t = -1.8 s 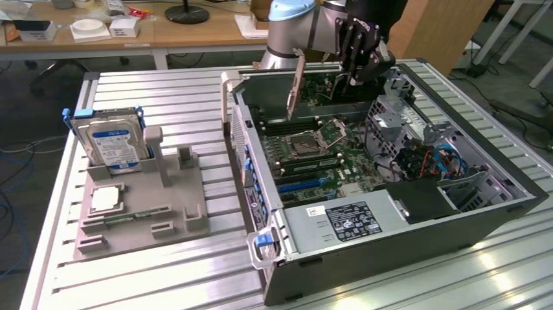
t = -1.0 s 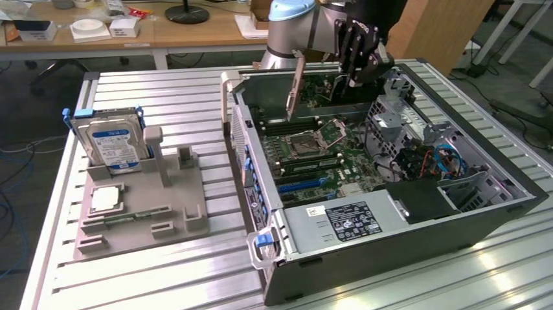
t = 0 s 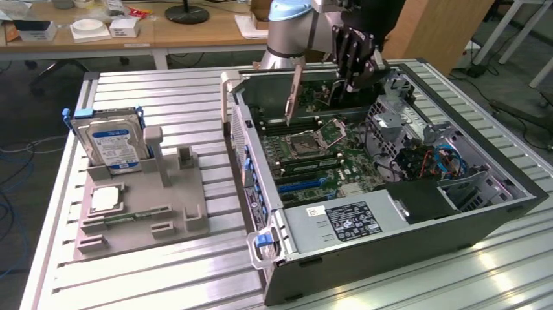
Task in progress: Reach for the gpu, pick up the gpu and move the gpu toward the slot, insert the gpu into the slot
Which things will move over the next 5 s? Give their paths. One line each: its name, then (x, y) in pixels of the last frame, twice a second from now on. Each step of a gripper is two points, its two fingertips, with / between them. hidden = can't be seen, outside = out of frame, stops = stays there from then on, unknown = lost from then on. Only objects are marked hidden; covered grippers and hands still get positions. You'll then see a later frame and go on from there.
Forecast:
green graphics card: (335, 95) (334, 98) (332, 101) (331, 104) (330, 107) (329, 109) (328, 112) (326, 115) (325, 118) (324, 120) (324, 123)
gripper: (340, 95)/(344, 101) (338, 98)/(342, 105) (338, 100)/(342, 107) (338, 103)/(341, 110) (336, 106)/(339, 113) (335, 108)/(338, 115) (333, 112)/(337, 119) (331, 115)/(335, 122) (330, 117)/(334, 124) stops

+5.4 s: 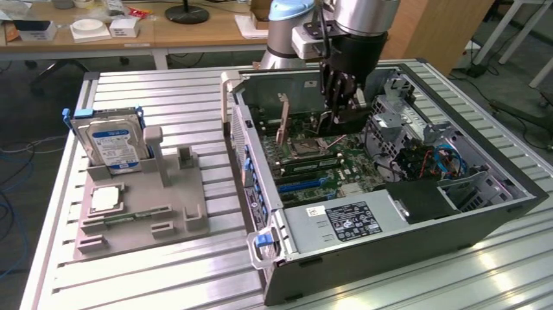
green graphics card: (323, 125) (323, 127) (323, 129) (321, 133) (320, 137) (319, 140) (318, 143) (317, 144) (317, 146) stops
gripper: (329, 122)/(332, 129) (329, 125)/(332, 132) (328, 128)/(332, 135) (327, 131)/(330, 138) (326, 134)/(329, 141) (324, 138)/(328, 145) (323, 141)/(326, 148) (323, 142)/(326, 149) (321, 143)/(325, 150) (320, 145)/(323, 152) (320, 147)/(324, 154)

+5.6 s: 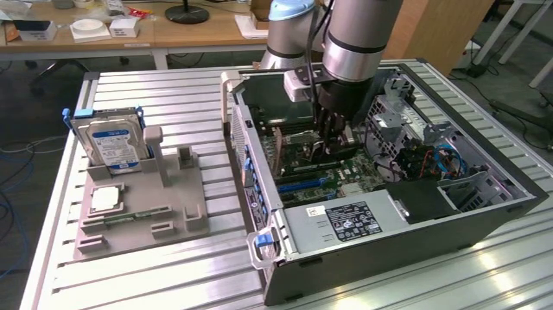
green graphics card: (315, 152) (315, 153) (314, 154) (312, 156) (311, 158) (310, 159) (309, 161) (308, 163) (307, 164) stops
gripper: (321, 150)/(325, 157) (322, 152)/(325, 159) (320, 154)/(323, 161) (318, 155)/(321, 162) (317, 157)/(320, 164) (317, 159)/(320, 166) (316, 160)/(319, 167) (313, 162)/(317, 169) (313, 164)/(316, 171) stops

